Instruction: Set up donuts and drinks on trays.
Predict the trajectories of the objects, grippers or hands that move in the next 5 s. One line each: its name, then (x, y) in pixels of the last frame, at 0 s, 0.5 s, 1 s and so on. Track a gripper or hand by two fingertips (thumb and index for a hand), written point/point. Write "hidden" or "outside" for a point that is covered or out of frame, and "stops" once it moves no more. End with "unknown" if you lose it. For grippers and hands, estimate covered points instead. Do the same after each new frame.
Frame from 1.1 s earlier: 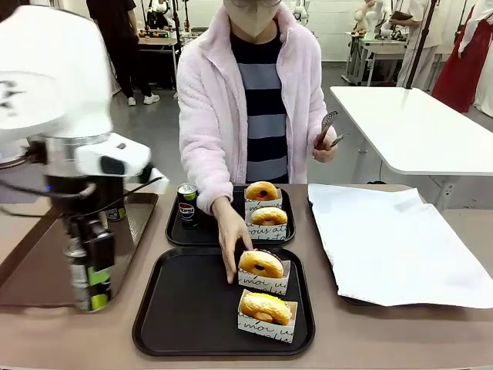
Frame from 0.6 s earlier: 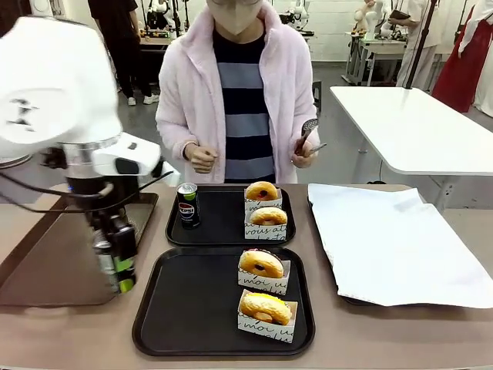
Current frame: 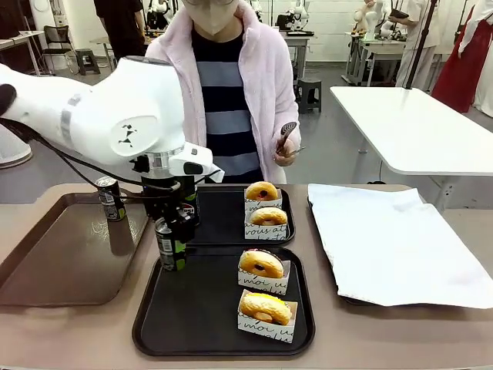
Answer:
black and green soda can: (171, 244) (182, 253) (186, 259) stops
metal tongs: (287, 142) (283, 144) (286, 147) (293, 150) stops
hand on the left: outside outside (209, 155)/(205, 160) outside (213, 160)/(209, 164) (214, 156)/(210, 161) (215, 153)/(211, 158) stops
hand on the right: (278, 145)/(283, 156) (276, 147)/(280, 158) (280, 151)/(284, 161) (287, 153)/(292, 163) stops
robot's left gripper: (179, 250)/(165, 237) (191, 257)/(177, 245) (196, 264)/(179, 251) (200, 255)/(177, 238) (190, 242)/(166, 224) (188, 242)/(163, 224) (183, 233)/(157, 217) (98, 199)/(62, 196) (64, 204)/(23, 206) (67, 199)/(30, 206) (6, 163)/(4, 194)

